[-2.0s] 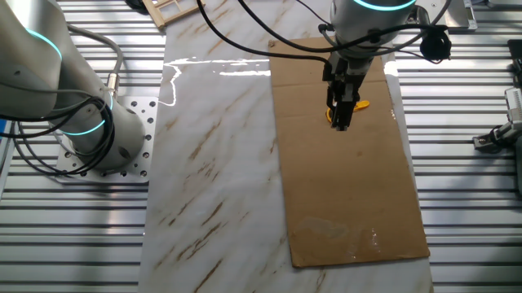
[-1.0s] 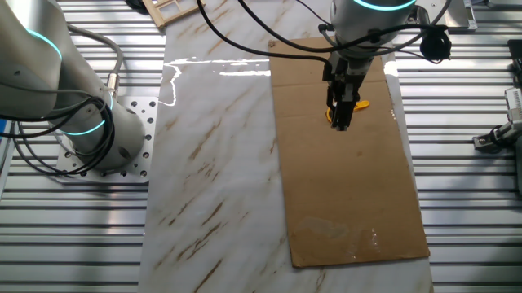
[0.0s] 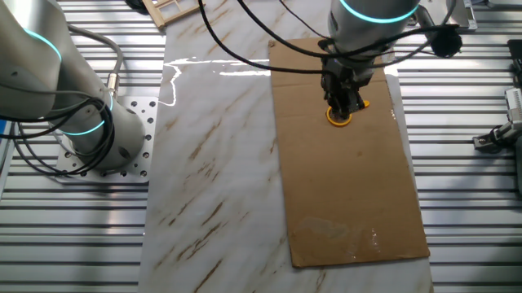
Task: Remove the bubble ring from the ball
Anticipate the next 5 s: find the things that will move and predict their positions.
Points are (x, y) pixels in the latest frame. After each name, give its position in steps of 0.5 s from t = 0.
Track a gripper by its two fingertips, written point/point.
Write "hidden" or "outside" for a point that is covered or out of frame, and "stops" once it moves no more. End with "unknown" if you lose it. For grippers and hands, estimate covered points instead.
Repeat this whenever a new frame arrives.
gripper: (329, 99)/(335, 113) (331, 106)/(331, 106) (332, 106)/(332, 106) (333, 106)/(333, 106) (331, 106)/(331, 106) (335, 100)/(338, 108) (355, 89)/(359, 97) (362, 90)/(367, 101) (367, 93)/(374, 109) (367, 91)/(373, 105) (364, 86)/(375, 108)

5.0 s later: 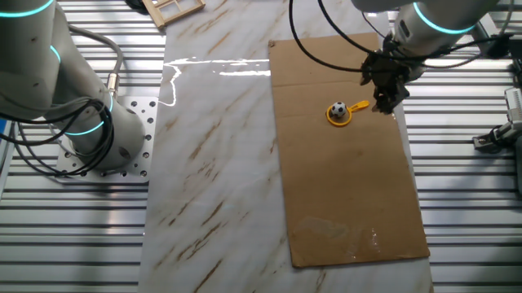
gripper: (364, 86)/(375, 108) (364, 84)/(375, 106) (363, 83)/(372, 105) (362, 81)/(372, 102) (360, 88)/(369, 108) (356, 95)/(365, 115) (354, 96)/(364, 115) (355, 100)/(362, 113) (356, 104)/(360, 111) stops

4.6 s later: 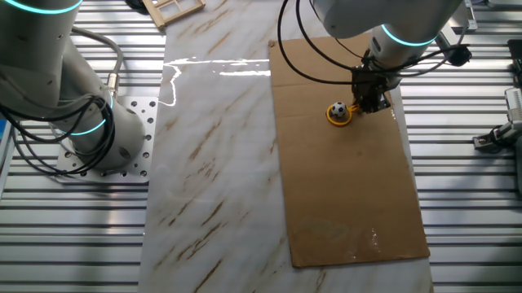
yellow bubble ring with handle: (346, 112) (346, 112) (345, 111) (345, 110) (345, 109) (344, 108) (344, 107) (345, 106) (345, 103) (347, 99) (349, 99)
gripper: (357, 106)/(359, 110) (357, 105)/(359, 109) (357, 105)/(359, 108) (356, 104)/(358, 108) (356, 104)/(358, 107) (355, 103)/(357, 106) (356, 102)/(358, 106) (356, 100)/(358, 104) (357, 96)/(359, 100) stops

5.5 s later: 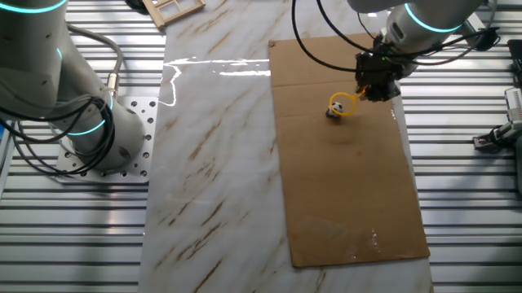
yellow bubble ring with handle: (350, 100) (349, 90) (348, 68) (347, 67) (339, 67) (334, 67) (335, 63) (335, 66) stops
gripper: (360, 94)/(362, 98) (361, 84)/(363, 88) (360, 65)/(361, 69) (358, 63)/(359, 67) (350, 61)/(352, 65) (345, 61)/(346, 65) (348, 60)/(349, 64) (347, 62)/(348, 66) (346, 62)/(347, 67) (344, 59)/(346, 65) (343, 61)/(343, 61)

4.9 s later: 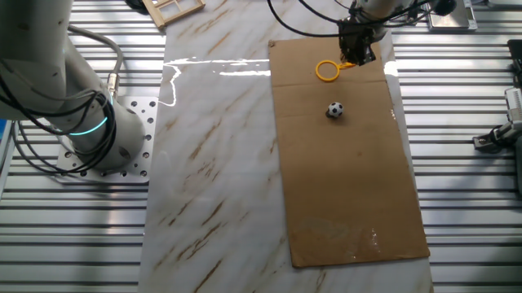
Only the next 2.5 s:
gripper: (343, 61)/(343, 61) (344, 61)/(344, 61) (344, 61)/(344, 61) (346, 75)/(346, 75) (359, 101)/(359, 101) (358, 101)/(358, 101)

